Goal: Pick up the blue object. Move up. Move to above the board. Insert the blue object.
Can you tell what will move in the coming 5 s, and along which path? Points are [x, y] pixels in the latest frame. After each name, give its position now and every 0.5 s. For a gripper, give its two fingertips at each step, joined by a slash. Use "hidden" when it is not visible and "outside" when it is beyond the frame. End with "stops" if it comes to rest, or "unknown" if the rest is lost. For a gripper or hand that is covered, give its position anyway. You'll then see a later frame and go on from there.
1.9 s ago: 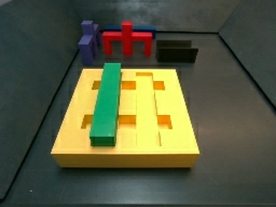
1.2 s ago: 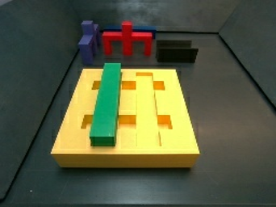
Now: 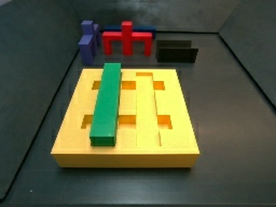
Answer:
robot gripper: outside [148, 5]/[147, 1] [143, 8]/[142, 3] [138, 11]/[137, 6] [136, 17]/[135, 11] [135, 25]/[134, 18] [135, 34]/[134, 26] [133, 35]/[133, 27] [133, 35]/[132, 27] [132, 37]/[132, 29] [132, 38]/[132, 33]

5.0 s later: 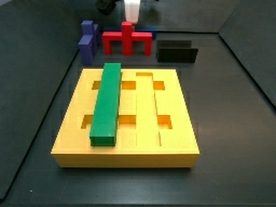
blue rectangular bar: [130, 33] [130, 32] [131, 33] [133, 28] [132, 9] hidden hidden hidden hidden hidden hidden
robot gripper: [132, 38]/[132, 33] [133, 36]/[132, 32] [134, 36]/[133, 32] [134, 31]/[134, 27] [134, 13]/[133, 9] outside outside outside outside outside outside

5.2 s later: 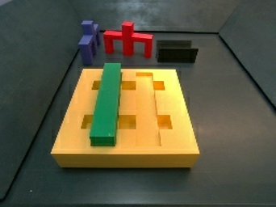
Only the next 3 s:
blue rectangular bar: hidden [136, 12] [148, 42] [151, 67] [150, 81] [149, 95] [149, 102]
robot gripper: outside outside [163, 35]/[132, 35] [164, 62]/[137, 61] [162, 76]/[136, 76] [160, 91]/[136, 91] [160, 99]/[136, 98]

